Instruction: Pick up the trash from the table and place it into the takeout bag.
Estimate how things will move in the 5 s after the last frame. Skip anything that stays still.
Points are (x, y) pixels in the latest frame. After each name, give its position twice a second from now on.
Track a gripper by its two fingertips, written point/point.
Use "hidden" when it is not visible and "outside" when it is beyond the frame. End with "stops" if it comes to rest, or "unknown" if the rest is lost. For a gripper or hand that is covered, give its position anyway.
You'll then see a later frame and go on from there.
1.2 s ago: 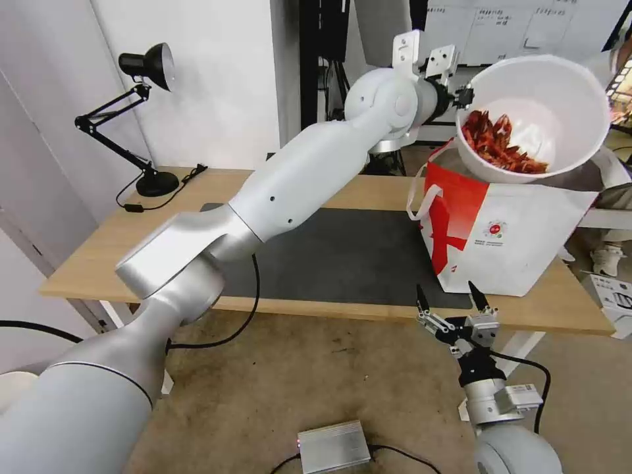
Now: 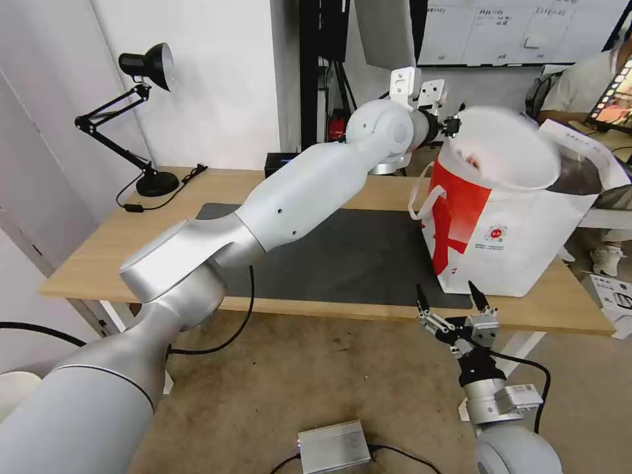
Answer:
white plastic bowl with crayfish shells: (500, 157) hidden hidden (490, 210) stops
robot's left gripper: (455, 123)/(463, 122) (442, 126)/(478, 123) (436, 125)/(486, 121) (432, 111)/(482, 110) (395, 131)/(437, 141) (337, 147)/(375, 158) (276, 174)/(314, 187) (239, 218)/(279, 228) (213, 244)/(256, 251) (204, 259)/(248, 264) (205, 260)/(249, 266)

